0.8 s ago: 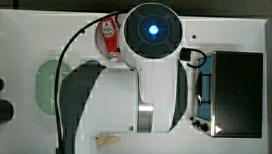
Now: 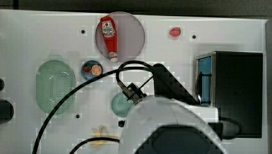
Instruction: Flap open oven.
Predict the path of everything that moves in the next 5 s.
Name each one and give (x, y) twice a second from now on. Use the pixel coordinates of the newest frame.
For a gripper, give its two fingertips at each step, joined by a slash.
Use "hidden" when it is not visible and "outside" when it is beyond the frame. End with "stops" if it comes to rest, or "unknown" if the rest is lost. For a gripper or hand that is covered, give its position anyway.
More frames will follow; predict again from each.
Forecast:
blue oven door with black handle: (204, 88) (204, 88) (204, 88) (204, 88) (204, 88) (204, 88) (204, 88) (204, 88) (204, 88) (195, 87) (187, 87)
gripper: (159, 118)/(139, 96) (154, 111)/(146, 102) (171, 105)/(164, 99) (192, 95)/(185, 92) (208, 92)/(200, 90) (214, 92)/(207, 91) (211, 91)/(204, 90) (212, 91)/(205, 91) (207, 89)/(200, 89) (194, 88)/(187, 88) (174, 87)/(169, 88)

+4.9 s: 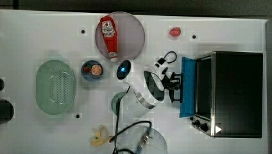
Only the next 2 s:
blue oven door with black handle: (187, 87) (184, 87) (181, 87) stops
gripper: (179, 86)/(173, 87) (166, 91)/(162, 92) (160, 90)/(155, 89) (142, 76)/(137, 72) (138, 64)/(133, 58)

